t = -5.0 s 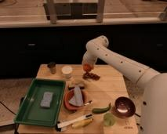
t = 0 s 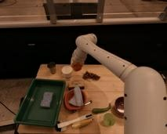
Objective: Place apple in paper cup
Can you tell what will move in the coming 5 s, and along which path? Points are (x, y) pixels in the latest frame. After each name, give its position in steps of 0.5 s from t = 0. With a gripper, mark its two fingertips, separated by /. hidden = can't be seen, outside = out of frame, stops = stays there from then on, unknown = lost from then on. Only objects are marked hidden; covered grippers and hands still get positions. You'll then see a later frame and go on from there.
red apple: (77, 66) (76, 67) (76, 67) (76, 67) (75, 67) (75, 67) (74, 67) (74, 67) stops
robot's right gripper: (75, 68)/(74, 68) (74, 68)/(73, 68) (74, 68)/(73, 68) (74, 68)/(73, 68) (74, 68)/(73, 68) (73, 68)/(72, 68) (72, 68)/(71, 69) (72, 69)/(71, 69) (72, 69)/(71, 69) stops

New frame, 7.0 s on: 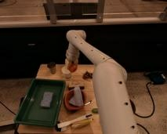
red apple: (72, 67) (72, 67) (71, 66) (71, 66) (70, 66) (68, 67) (68, 71) stops
robot's right gripper: (70, 70)/(69, 71) (70, 70)/(69, 70) (69, 69)/(68, 69) (68, 68)/(67, 69) (72, 67)/(62, 69) (74, 66)/(60, 69) stops

